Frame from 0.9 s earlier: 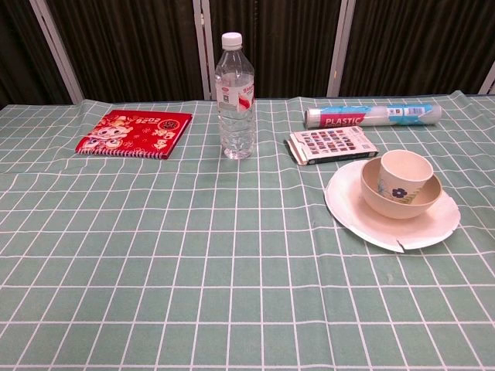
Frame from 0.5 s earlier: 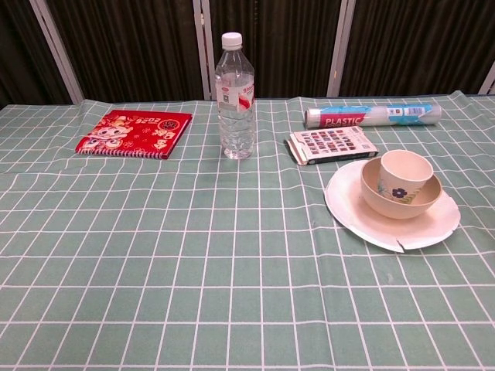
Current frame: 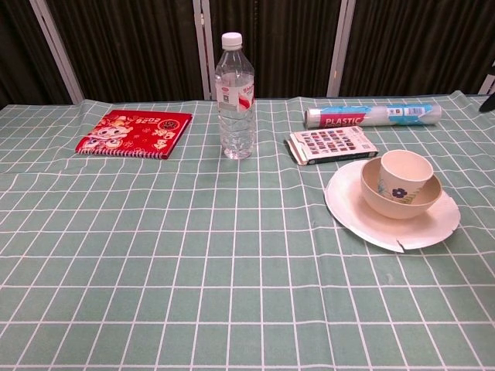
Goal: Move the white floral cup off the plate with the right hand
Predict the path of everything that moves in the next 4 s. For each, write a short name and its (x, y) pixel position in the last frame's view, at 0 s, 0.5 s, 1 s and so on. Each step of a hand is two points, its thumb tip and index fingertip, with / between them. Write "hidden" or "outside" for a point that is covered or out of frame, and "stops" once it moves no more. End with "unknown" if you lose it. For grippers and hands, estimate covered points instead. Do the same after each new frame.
white floral paper cup: (403, 180) (403, 180) (403, 180) (403, 180) (398, 178) (368, 173) (326, 231) (331, 252) (343, 266)
right robot hand: (493, 145)/(480, 111) (447, 179)/(434, 152) (430, 182)/(423, 166) (423, 186)/(419, 175) (413, 179)/(411, 172) (388, 168)/(385, 160) (350, 231)/(346, 223) (353, 251)/(349, 245) (371, 275)/(337, 226)

